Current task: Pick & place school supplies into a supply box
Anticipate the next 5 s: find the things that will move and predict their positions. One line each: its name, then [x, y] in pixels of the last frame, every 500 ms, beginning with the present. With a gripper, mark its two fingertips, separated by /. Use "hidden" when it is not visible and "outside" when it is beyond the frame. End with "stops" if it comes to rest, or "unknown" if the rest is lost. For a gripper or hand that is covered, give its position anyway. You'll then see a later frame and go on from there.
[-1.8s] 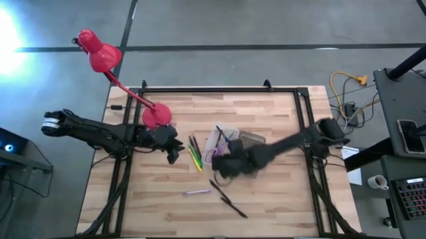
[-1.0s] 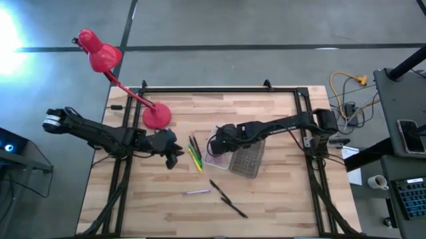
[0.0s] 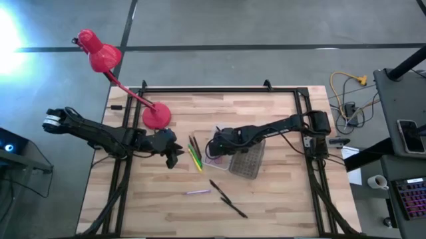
lavender pen: [197, 192] [197, 192] [197, 192] [197, 192] [197, 192] [197, 192] [197, 192] [197, 192] [197, 191] [201, 184] [210, 156]
robot's left gripper: [182, 148]/[184, 151] [182, 148]/[184, 152] [182, 152]/[183, 157] [184, 165]/[184, 170] [190, 180]/[189, 186] [195, 182]/[194, 190] [199, 189]/[199, 197] [196, 190]/[195, 198] [193, 189]/[192, 193] [196, 184]/[196, 185] [205, 164]/[205, 164]
robot's right gripper: [221, 152]/[222, 152] [214, 153]/[220, 151] [232, 187]/[236, 180] [243, 209]/[247, 201] [257, 210]/[264, 204] [273, 204]/[279, 197] [281, 204]/[286, 196] [284, 192]/[291, 186] [286, 185]/[293, 180] [283, 182]/[291, 177] [281, 171]/[289, 168]

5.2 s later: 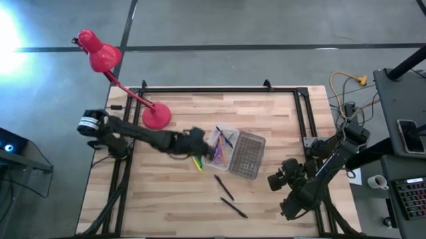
black pen: [234, 208] [234, 208] [234, 208] [234, 208] [234, 208] [234, 208] [234, 207] [229, 187] [223, 162] [221, 152] [221, 151]
robot's left gripper: [211, 147]/[211, 147] [211, 144]/[213, 144] [212, 145]/[215, 146] [210, 166]/[213, 169] [200, 174]/[202, 177] [195, 174]/[197, 177] [183, 166]/[185, 169] [182, 163]/[184, 166] stops
robot's right gripper: [279, 168]/[288, 165] [280, 168]/[288, 165] [276, 173]/[284, 168] [256, 203]/[260, 195] [244, 216]/[248, 207] [237, 215]/[242, 207] [237, 210]/[239, 206] [236, 207]/[236, 207] [225, 169]/[225, 169] [223, 155]/[225, 156] [214, 163]/[219, 158]

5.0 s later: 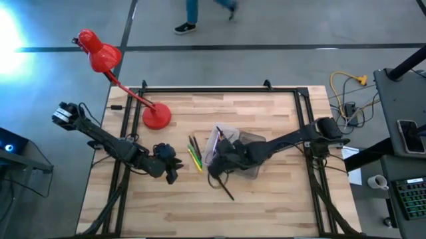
yellow marker: [195, 160] [195, 160] [195, 160] [195, 161] [194, 162] [192, 163] [190, 166] [195, 174] [210, 152] [216, 153] [220, 155]
robot's left gripper: [182, 161]/[183, 165] [187, 166]/[187, 171] [192, 163]/[191, 166] [192, 161]/[190, 165] [197, 158]/[195, 161] [193, 161]/[191, 165] [187, 167]/[187, 168] [190, 174]/[190, 175] [208, 155]/[209, 155] [218, 149]/[220, 149] [214, 154]/[216, 156]
robot's right gripper: [213, 161]/[218, 156] [230, 184]/[234, 179] [237, 194]/[241, 190] [239, 195]/[242, 191] [239, 194]/[243, 191] [240, 194]/[244, 190] [241, 192]/[244, 189] [250, 175]/[253, 173] [259, 165]/[263, 164] [263, 164]/[268, 163] [257, 179]/[260, 176]

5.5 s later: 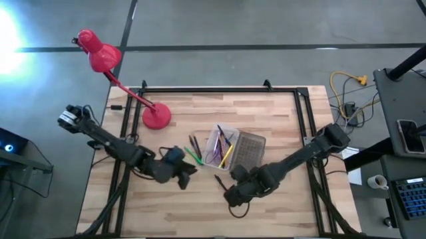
black pen: [224, 187] [225, 187] [225, 186] [226, 186] [208, 177] [216, 160] [223, 148] stops
robot's left gripper: [196, 166]/[197, 169] [184, 165]/[185, 166] [179, 163]/[180, 165] [179, 163]/[180, 165] [179, 163]/[180, 165] [179, 163]/[180, 165] [180, 165]/[181, 168] [187, 164]/[188, 169] [192, 153]/[191, 160] [192, 153]/[189, 159] [199, 150]/[196, 156]
robot's right gripper: [232, 191]/[238, 186] [223, 191]/[230, 187] [221, 189]/[226, 185] [225, 184]/[226, 184] [208, 178]/[209, 178] [222, 151]/[225, 151] [218, 150]/[224, 147] [236, 166]/[244, 158] [250, 164]/[256, 156] [258, 158]/[266, 152] [260, 158]/[268, 151]

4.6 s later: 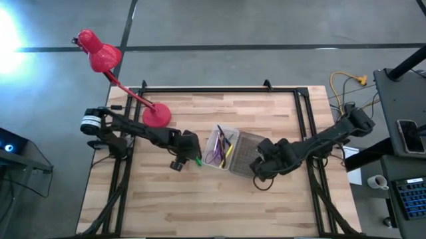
lavender pen: [216, 146] [216, 146] [216, 146] [219, 143] [222, 139] stops
yellow marker: [226, 157] [226, 157] [226, 157] [229, 154] [232, 151] stops
green marker: [194, 156] [194, 155] [195, 155] [193, 156] [196, 155] [216, 146] [224, 145] [228, 148] stops
robot's left gripper: [192, 153]/[190, 159] [197, 149]/[194, 155] [196, 149]/[192, 154] [193, 153]/[191, 157] [185, 164]/[185, 164] [218, 143]/[218, 144] [224, 143]/[226, 142] [193, 150]/[191, 154] [195, 144]/[194, 149] stops
robot's right gripper: [258, 158]/[267, 152] [261, 157]/[268, 151] [261, 157]/[269, 151] [261, 157]/[269, 151] [261, 156]/[269, 151] [260, 151]/[269, 147] [260, 151]/[269, 147] [260, 151]/[269, 147] [261, 147]/[267, 140] [275, 136]/[274, 128] [271, 143]/[270, 135]

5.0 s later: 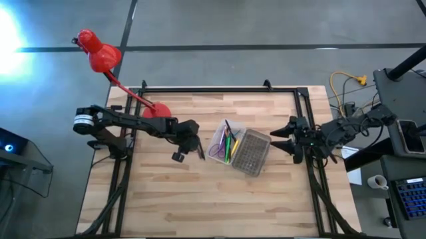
dark gray pen: [198, 147] [198, 146] [197, 146] [192, 148] [205, 142] [223, 133] [230, 135] [233, 140] [233, 140] [234, 140] [237, 138]
robot's left gripper: [196, 146]/[194, 150] [200, 147]/[197, 150] [199, 144]/[196, 147] [192, 150]/[190, 151] [191, 152]/[191, 152] [227, 126]/[227, 126] [224, 136]/[225, 137] [215, 141]/[214, 146] [205, 140]/[202, 144] [204, 144]/[200, 147] [191, 150]/[190, 151]

